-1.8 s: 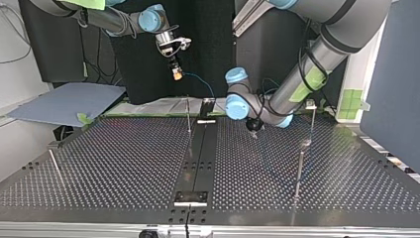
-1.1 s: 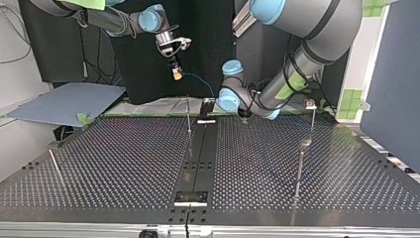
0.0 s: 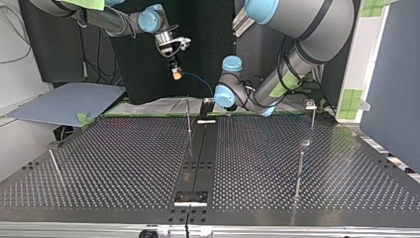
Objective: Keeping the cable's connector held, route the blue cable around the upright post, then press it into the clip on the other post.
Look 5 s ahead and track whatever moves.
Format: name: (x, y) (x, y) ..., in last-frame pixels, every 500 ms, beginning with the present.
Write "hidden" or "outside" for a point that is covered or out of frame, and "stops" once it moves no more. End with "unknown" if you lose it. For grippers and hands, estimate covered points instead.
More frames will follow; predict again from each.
robot's left gripper: (229, 110) (219, 106) (213, 100) (206, 99) (200, 96) (198, 94) (197, 93) (198, 96) (198, 98) (199, 106) (199, 103)
robot's right gripper: (178, 74) (177, 75) (175, 76) (172, 77) (172, 77) (172, 77) (172, 77) (171, 78) (169, 83) (165, 89) (160, 91)

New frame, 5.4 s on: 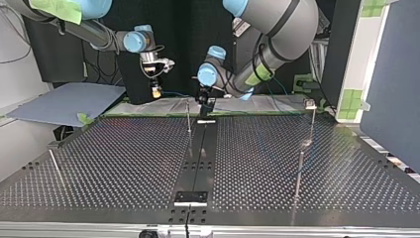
robot's left gripper: (198, 106) (200, 107) (198, 108) (197, 107) (194, 108) (195, 110) (194, 111) (196, 113) (201, 117) (205, 120) (209, 123)
robot's right gripper: (157, 93) (154, 97) (152, 97) (149, 100) (149, 102) (148, 104) (150, 101) (147, 106) (143, 112) (142, 118) (144, 120)

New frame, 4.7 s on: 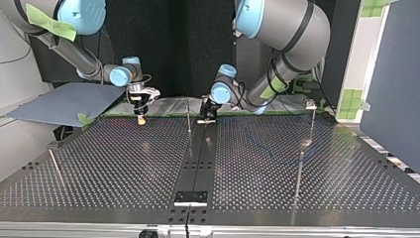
robot's left gripper: (206, 121) (210, 124) (209, 118) (202, 110) (197, 102) (192, 101) (191, 100) (192, 100) (198, 105) (206, 106) (217, 98)

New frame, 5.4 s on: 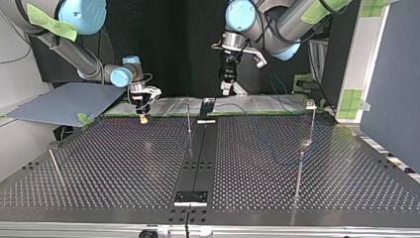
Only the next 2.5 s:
robot's left gripper: (224, 89) (232, 75) (238, 66) stops

